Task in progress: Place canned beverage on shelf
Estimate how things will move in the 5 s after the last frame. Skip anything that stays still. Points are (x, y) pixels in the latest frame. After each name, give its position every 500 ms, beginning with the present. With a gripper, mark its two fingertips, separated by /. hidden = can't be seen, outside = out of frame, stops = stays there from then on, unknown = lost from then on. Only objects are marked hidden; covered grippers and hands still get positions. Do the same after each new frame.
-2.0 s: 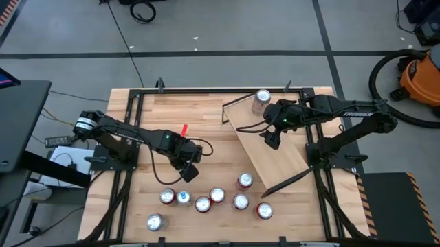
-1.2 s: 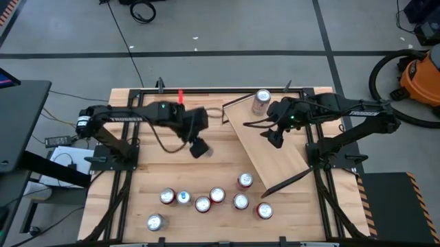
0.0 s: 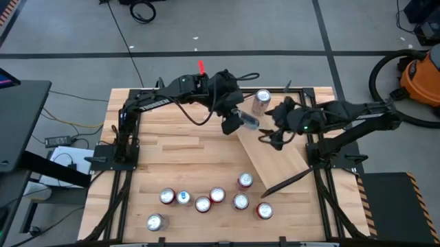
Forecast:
slim blue and silver can: (246, 119) (248, 120) (253, 113) (257, 106) (262, 101) (270, 100) (278, 99) (283, 92) (278, 84) (270, 83) (268, 84)
robot's left gripper: (240, 113)/(243, 123) (244, 113)/(244, 126) (247, 111)/(246, 125) (247, 105)/(248, 121) (249, 86)/(253, 102) (263, 97)/(266, 109) (267, 97)/(270, 108) (265, 99)/(270, 115) (265, 98)/(271, 115) (265, 88)/(272, 108) (266, 90)/(272, 106)
robot's right gripper: (258, 129)/(264, 113) (249, 131)/(254, 112) (248, 127)/(253, 112) (251, 122)/(256, 110) (261, 107)/(271, 97) (272, 108)/(283, 99) (274, 108)/(285, 99) (275, 100)/(287, 93) (268, 90)/(279, 82) (257, 91)/(268, 84) (257, 92)/(269, 83)

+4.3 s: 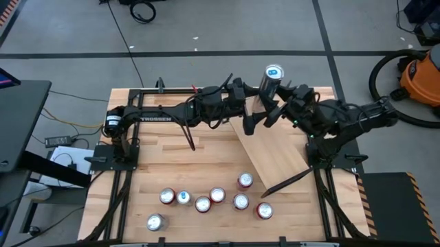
slim blue and silver can: (270, 82) (269, 84) (268, 85) (268, 87) (272, 95) (272, 103) (269, 109) (264, 117) (259, 125) stops
robot's left gripper: (266, 91)/(273, 112) (265, 89)/(272, 108) (266, 92)/(271, 105) (266, 93)/(271, 107) (265, 95)/(270, 109) (266, 107)/(267, 120) (265, 116)/(263, 129) (259, 125)/(254, 135) (251, 136)/(244, 143) (251, 137)/(244, 143) (251, 133)/(247, 141)
robot's right gripper: (258, 92)/(269, 84) (257, 91)/(269, 83) (257, 93)/(269, 84) (259, 93)/(271, 84) (260, 93)/(273, 83) (266, 99)/(277, 88) (260, 117)/(267, 103) (265, 128)/(269, 111) (278, 133)/(277, 112) (267, 135)/(264, 113) (260, 137)/(255, 118)

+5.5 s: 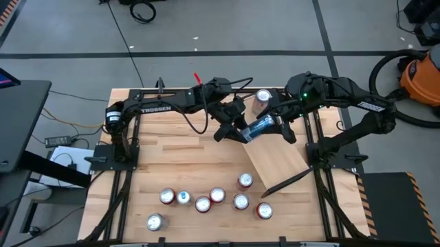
slim blue and silver can: (259, 127) (259, 127) (259, 127) (259, 129) (259, 132) (258, 131) (258, 131) (260, 130) (262, 129) (264, 128) (266, 119)
robot's left gripper: (251, 133)/(247, 141) (251, 132)/(247, 141) (252, 132)/(247, 140) (253, 131)/(249, 141) (257, 137)/(254, 148) (256, 135)/(254, 146) (257, 133)/(255, 146) (254, 133)/(254, 145) (251, 133)/(251, 146) (240, 129)/(242, 140) (233, 119)/(235, 132)
robot's right gripper: (260, 135)/(257, 121) (260, 133)/(258, 120) (261, 133)/(258, 120) (261, 133)/(258, 120) (257, 139)/(255, 127) (256, 139)/(254, 127) (256, 140)/(254, 128) (255, 141)/(254, 130) (258, 143)/(257, 131) (262, 137)/(261, 125) (264, 123)/(263, 111)

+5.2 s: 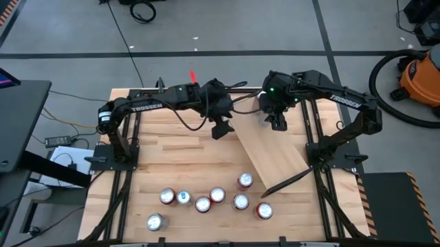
robot's left gripper: (231, 118)/(233, 130) (231, 118)/(233, 131) (231, 118)/(233, 131) (230, 118)/(232, 131) (231, 116)/(232, 129) (229, 125)/(229, 138) (226, 142)/(228, 154) (224, 153)/(228, 165) (218, 175)/(220, 189) (209, 196)/(209, 212) (210, 195)/(211, 210)
robot's right gripper: (265, 122)/(264, 110) (268, 124)/(267, 112) (269, 122)/(268, 110) (269, 122)/(268, 110) (269, 121)/(269, 107) (263, 113)/(264, 97) (254, 129)/(253, 112) (256, 164)/(252, 147) (257, 201)/(256, 184) (268, 227)/(262, 208) (265, 225)/(257, 206)

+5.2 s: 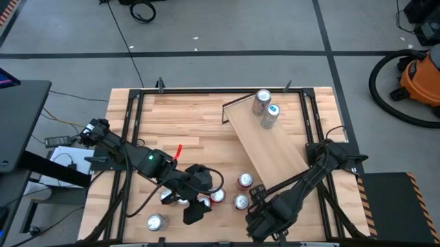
robot's left gripper: (210, 195)/(211, 210) (208, 194)/(209, 210) (208, 194)/(209, 209) (208, 194)/(209, 210) (208, 194)/(209, 210) (211, 188)/(212, 203) (214, 181)/(215, 196) (214, 179)/(216, 195) (217, 172)/(219, 187) (217, 171)/(220, 185) (212, 172)/(215, 186)
robot's right gripper: (267, 221)/(258, 202) (266, 222)/(257, 204) (269, 221)/(260, 204) (270, 221)/(261, 205) (272, 221)/(263, 205) (259, 204)/(255, 186) (256, 173)/(256, 155) (267, 151)/(271, 136) (277, 138)/(283, 125) (280, 137)/(284, 123) (284, 134)/(287, 121)

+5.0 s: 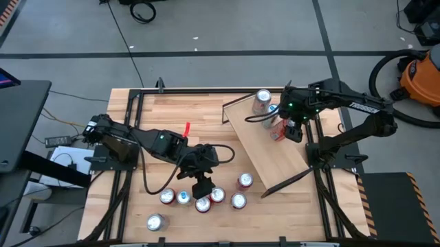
robot's right gripper: (284, 134)/(287, 121) (285, 138)/(288, 124) (285, 139)/(288, 125) (286, 140)/(290, 124) (286, 142)/(290, 127) (284, 140)/(290, 125) (283, 132)/(290, 117) (291, 133)/(295, 115) (295, 139)/(298, 121) (292, 139)/(299, 123) (292, 143)/(300, 128)

